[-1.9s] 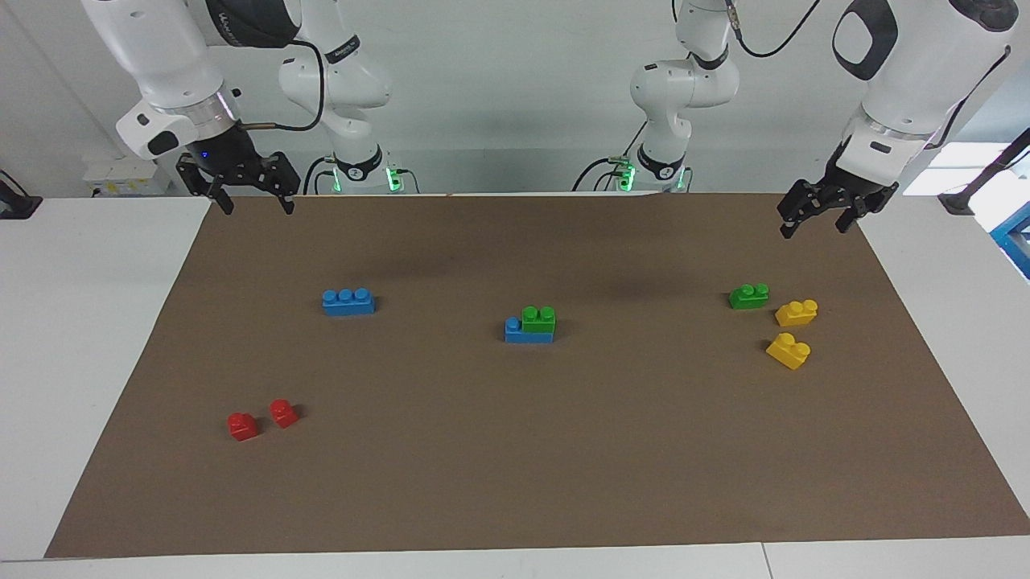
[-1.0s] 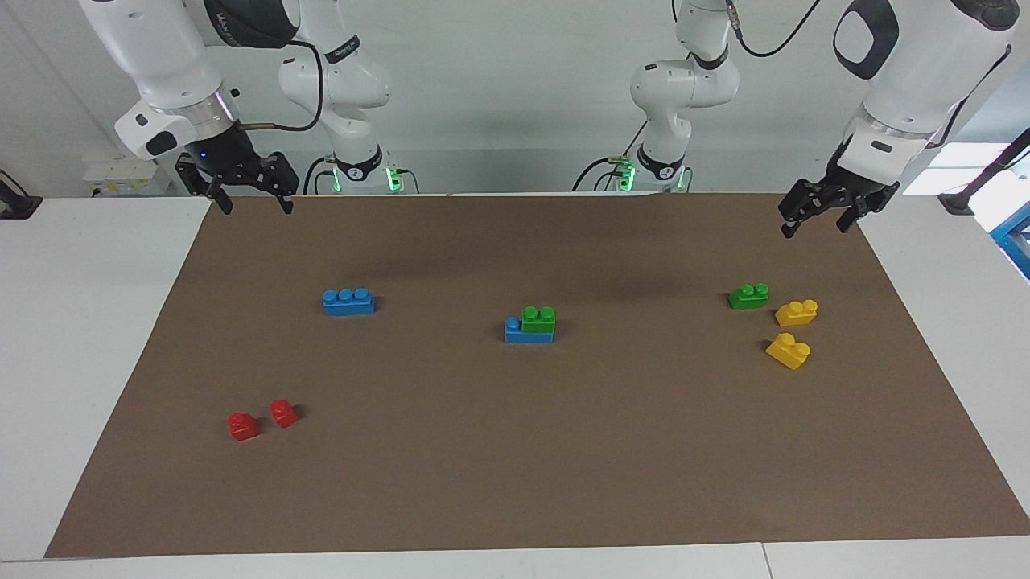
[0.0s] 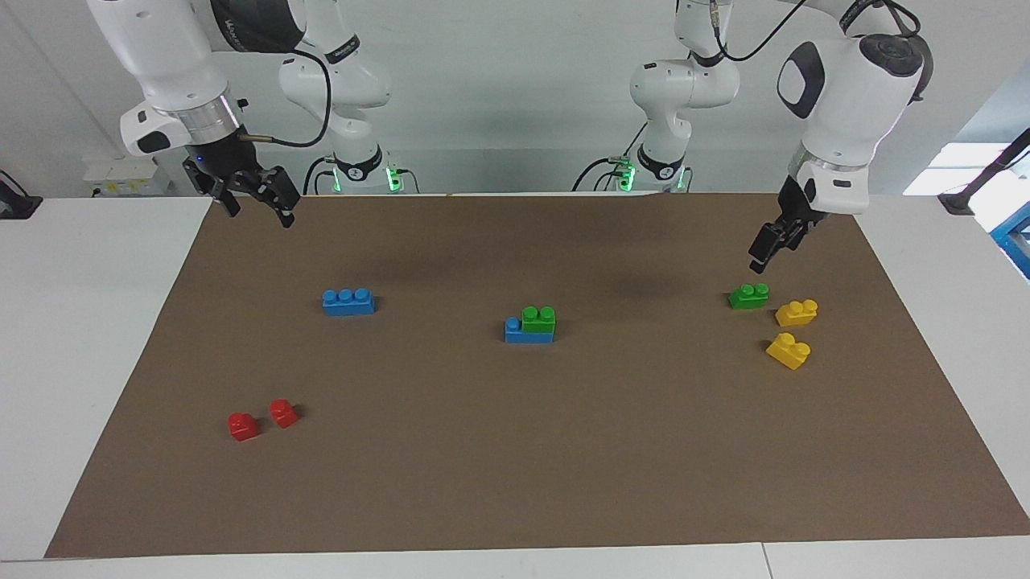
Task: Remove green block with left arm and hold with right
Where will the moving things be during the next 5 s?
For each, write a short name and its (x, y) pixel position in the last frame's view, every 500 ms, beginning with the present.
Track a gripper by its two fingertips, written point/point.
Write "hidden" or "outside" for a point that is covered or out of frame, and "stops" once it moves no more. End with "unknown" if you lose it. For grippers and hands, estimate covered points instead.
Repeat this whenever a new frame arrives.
robot's left gripper: (761, 269)/(791, 247) (754, 286)/(770, 257) (739, 291)/(743, 258) (713, 292)/(694, 257) (657, 279)/(640, 243) (610, 281)/(592, 246) (589, 301)/(573, 264) (569, 311)/(557, 275) (565, 323)/(554, 286) (554, 331)/(544, 295) (551, 334)/(541, 298)
robot's right gripper: (237, 213)/(287, 223) (313, 233)/(340, 260) (389, 260)/(400, 298) (444, 284)/(442, 327) (470, 288)/(468, 329) (479, 301)/(481, 340) (502, 307)/(505, 345) (508, 312)/(510, 349) (517, 313)/(519, 349) (518, 319)/(519, 348) (522, 328)/(522, 342)

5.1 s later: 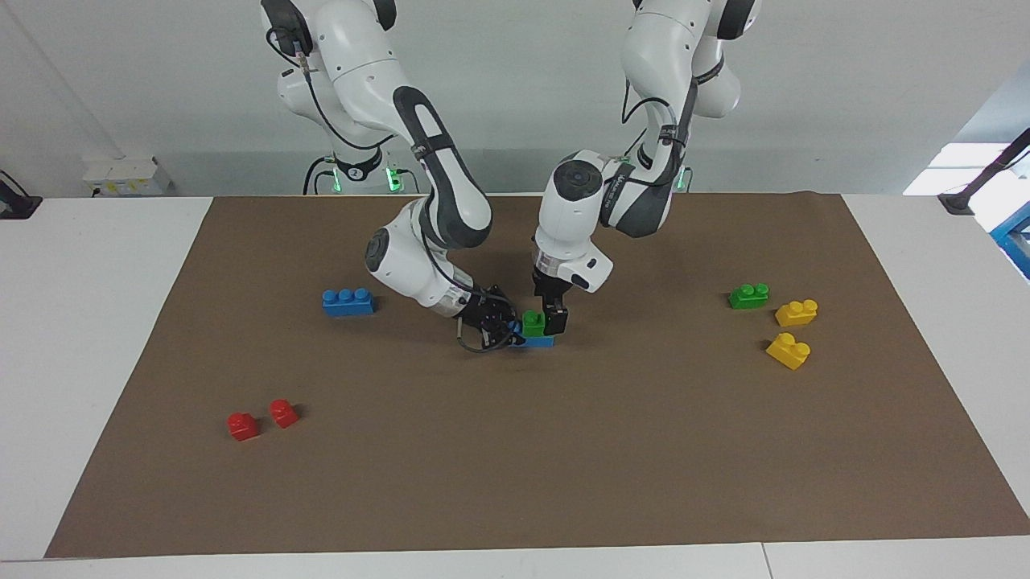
green block: (539, 323) (539, 323) (539, 323) (539, 323) (588, 318) (627, 324) (705, 332) (728, 337) stops
long blue block: (530, 335) (530, 335) (530, 335) (530, 335) (525, 339) (496, 343) (370, 350) (354, 349) stops
robot's left gripper: (550, 334)/(540, 298) (544, 335)/(535, 304) (544, 332)/(541, 319) (546, 330)/(543, 317) (595, 322)/(590, 308) (665, 339)/(662, 324) (715, 343)/(715, 329) (733, 346)/(735, 333) (731, 353)/(734, 341) (728, 358)/(735, 336) (733, 364)/(744, 332)
robot's right gripper: (522, 328)/(522, 342) (522, 329)/(522, 342) (522, 328)/(522, 342) (523, 329)/(524, 342) (519, 332)/(519, 346) (435, 342)/(435, 357) (348, 345)/(346, 359) (346, 343)/(344, 358) (348, 342)/(346, 356) (346, 342)/(345, 357) (332, 322)/(329, 358)

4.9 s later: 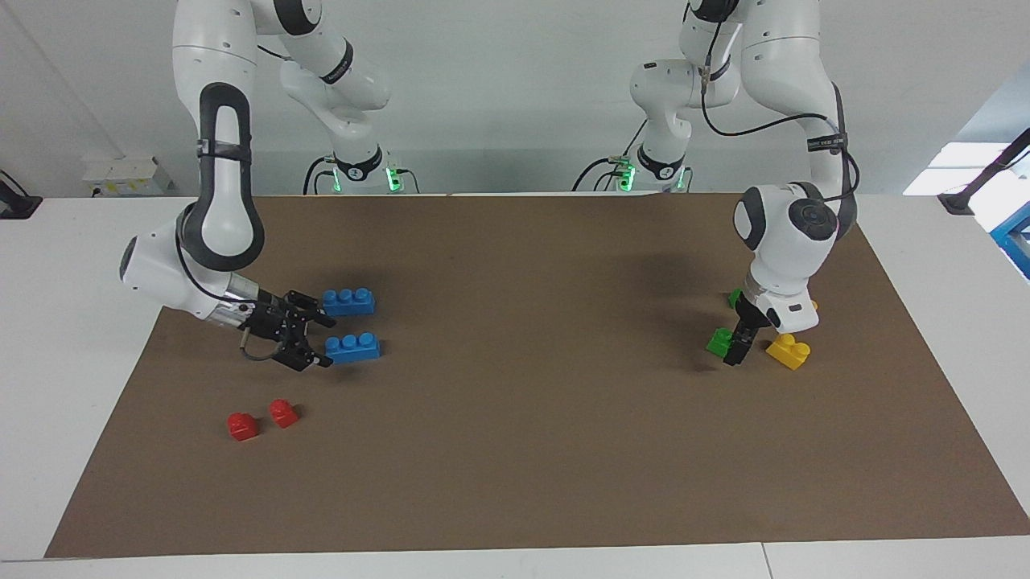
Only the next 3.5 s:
robot's left gripper: (732, 363)/(743, 331) (744, 365)/(764, 337) (775, 338)/(814, 323) (795, 319)/(843, 310) (817, 261)/(871, 255) (819, 226)/(875, 222) (800, 208)/(854, 205) (804, 207)/(858, 204)
robot's right gripper: (334, 326)/(331, 362) (292, 280)/(295, 313) (247, 220)/(268, 241) (213, 196)/(262, 203) (232, 193)/(289, 194) (246, 205)/(302, 205) (237, 206)/(293, 208) (238, 207)/(293, 209)

